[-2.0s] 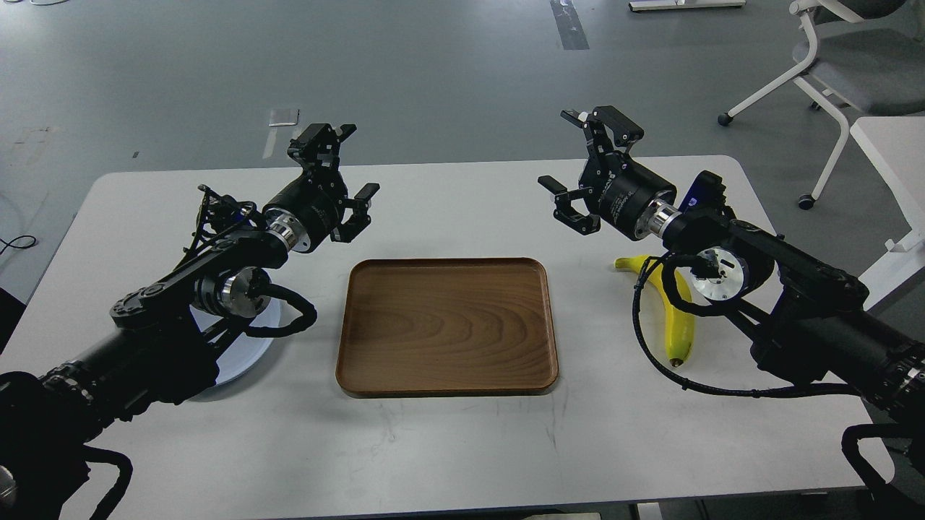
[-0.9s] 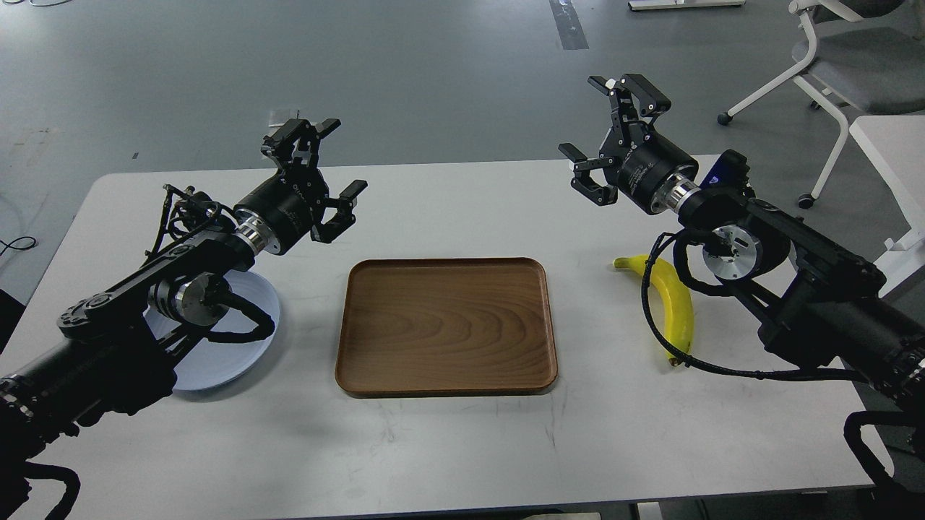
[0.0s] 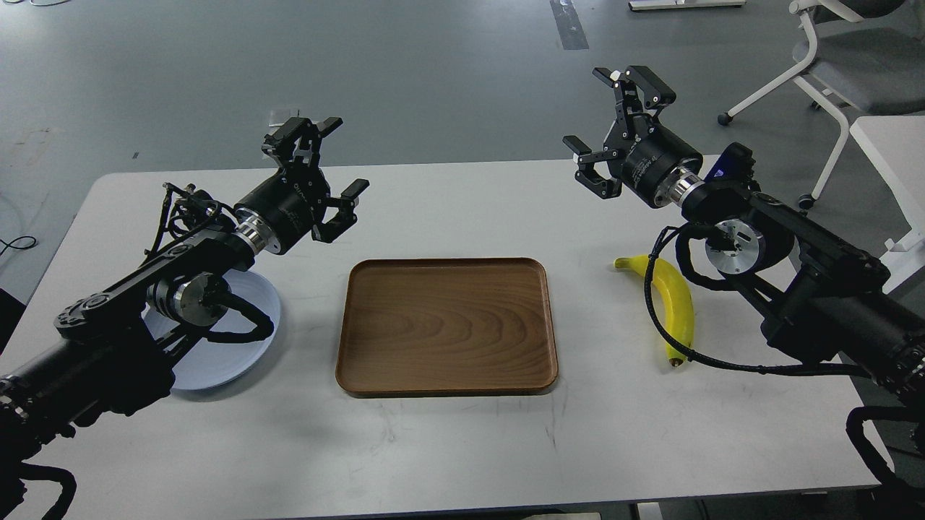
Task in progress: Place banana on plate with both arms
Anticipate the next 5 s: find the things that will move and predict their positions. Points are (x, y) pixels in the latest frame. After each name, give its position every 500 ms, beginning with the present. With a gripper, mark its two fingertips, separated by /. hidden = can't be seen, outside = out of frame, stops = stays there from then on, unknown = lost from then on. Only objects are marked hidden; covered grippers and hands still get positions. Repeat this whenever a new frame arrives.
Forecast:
light blue plate: (210, 328) (210, 328) (210, 328) (210, 328) (210, 328) (210, 328) (210, 328) (210, 327) (210, 321) (211, 315) (309, 300)
robot's left gripper: (334, 123)/(360, 178) (330, 115)/(357, 171) (320, 98)/(333, 152) (326, 104)/(305, 136) (199, 212)/(150, 210) (156, 314)/(103, 314) (152, 322)/(102, 325) (152, 326)/(121, 329) (145, 330)/(145, 330) (144, 318)/(144, 318) (225, 257)/(225, 257)
robot's right gripper: (601, 74)/(570, 136) (607, 76)/(577, 139) (605, 73)/(576, 135) (606, 83)/(579, 145) (625, 82)/(598, 143) (626, 85)/(599, 146) (632, 87)/(604, 148) (636, 86)/(609, 148) (639, 86)/(612, 147) (641, 92)/(614, 152) (649, 90)/(621, 150)

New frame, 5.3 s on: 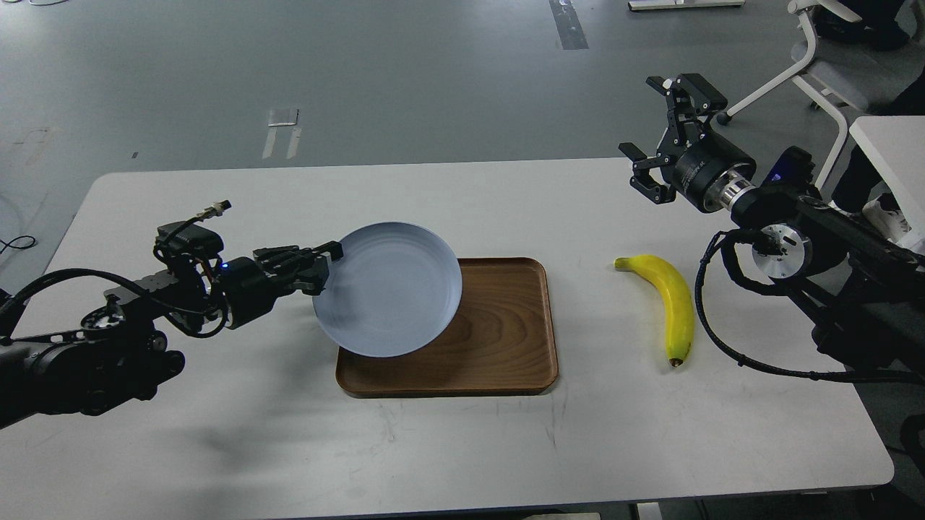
light blue plate: (387, 289) (448, 309) (465, 319) (459, 316) (449, 319) stops
yellow banana: (668, 300) (668, 300) (668, 300) (668, 300) (668, 300) (668, 300) (668, 300) (668, 300) (668, 300) (666, 302) (649, 255)
robot's left gripper: (338, 251)/(338, 251) (412, 278)/(412, 278) (431, 279)/(431, 279) (418, 275)/(416, 274) (421, 278)/(383, 260) (425, 56)/(415, 106) (358, 49)/(375, 109) (361, 47)/(378, 107) (364, 46)/(380, 106) (376, 59)/(391, 118) (377, 61)/(391, 120)
robot's right gripper: (654, 83)/(626, 144) (667, 78)/(637, 140) (670, 74)/(640, 136) (675, 75)/(645, 136) (676, 75)/(645, 136) (707, 45)/(692, 108) (714, 143)/(756, 150) (695, 272)/(742, 254) (668, 279)/(715, 273) (671, 301)/(695, 298) (667, 271)/(667, 271)

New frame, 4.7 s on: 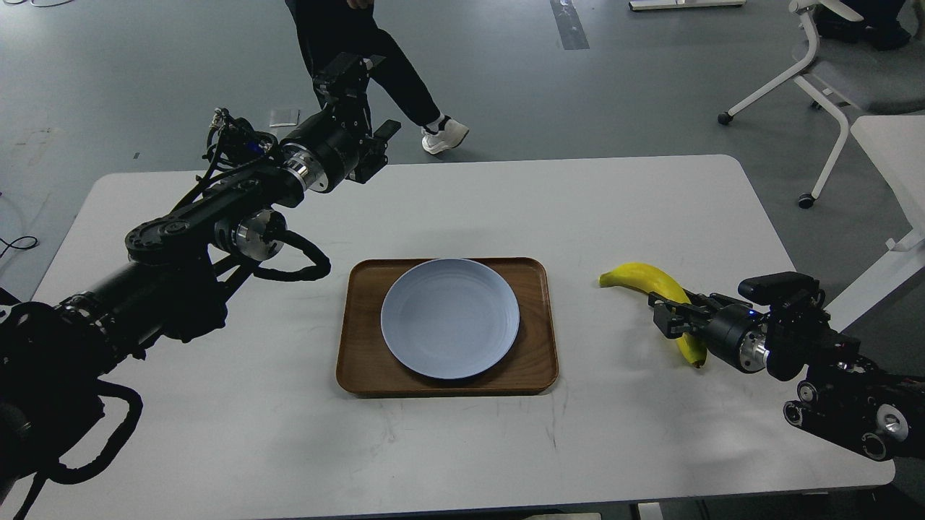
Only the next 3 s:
yellow banana: (665, 303) (633, 210) (515, 238) (486, 270) (458, 300) stops
robot's left gripper: (376, 60)/(391, 119) (379, 57)/(393, 116) (362, 55)/(377, 114) (357, 53)/(372, 112) (356, 54)/(371, 113) (360, 55)/(376, 114) (336, 76)/(368, 132)
robot's right gripper: (665, 300)/(665, 300) (633, 210)/(633, 210) (513, 236)/(513, 236) (460, 289)/(462, 288) (451, 298)/(489, 270) (515, 74)/(543, 111) (646, 20)/(606, 87)

